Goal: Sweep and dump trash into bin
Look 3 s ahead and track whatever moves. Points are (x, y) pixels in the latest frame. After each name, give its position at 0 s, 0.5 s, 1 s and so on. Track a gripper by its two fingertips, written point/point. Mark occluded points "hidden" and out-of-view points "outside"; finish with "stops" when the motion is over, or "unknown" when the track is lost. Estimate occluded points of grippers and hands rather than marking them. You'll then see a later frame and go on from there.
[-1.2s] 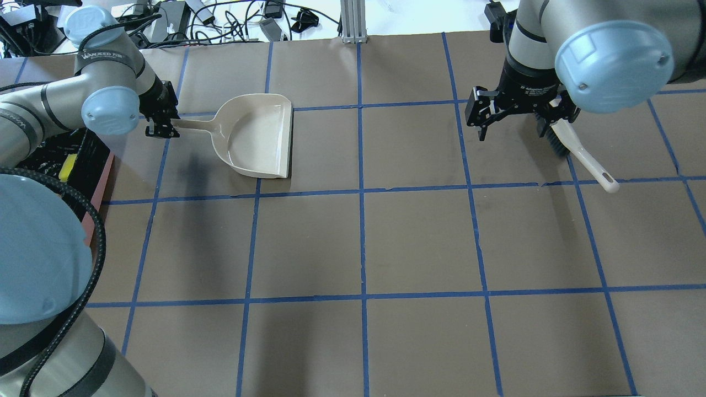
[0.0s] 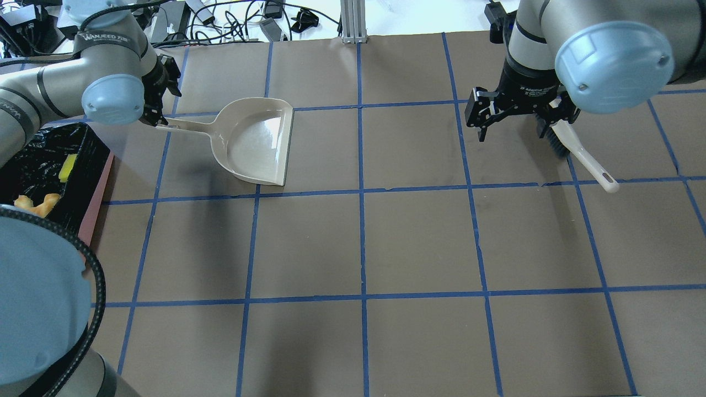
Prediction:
robot's left gripper: (163, 124)/(175, 98) (141, 84)/(178, 58) (112, 71)/(164, 60) (110, 98)/(167, 93) (141, 119)/(195, 114) (156, 120)/(207, 115) (166, 119)/(218, 119)

